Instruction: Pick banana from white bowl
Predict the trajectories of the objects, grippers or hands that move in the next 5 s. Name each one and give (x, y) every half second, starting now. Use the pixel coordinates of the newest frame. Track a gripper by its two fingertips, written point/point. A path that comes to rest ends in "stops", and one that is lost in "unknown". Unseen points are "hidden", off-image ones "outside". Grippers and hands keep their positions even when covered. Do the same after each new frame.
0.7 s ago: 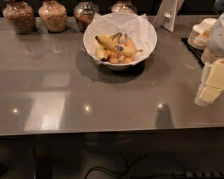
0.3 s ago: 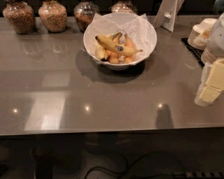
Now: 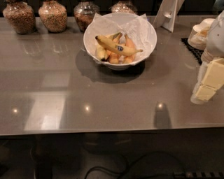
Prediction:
robot gripper: (196, 101)/(193, 40) (172, 91)/(173, 35) (151, 78)/(155, 27) (141, 71)/(146, 23) (132, 64)/(138, 22) (126, 57)/(131, 23) (120, 50)/(122, 29) (118, 52)/(120, 33) (116, 53)/(118, 38) (115, 54)/(116, 41) (115, 53)/(116, 41)

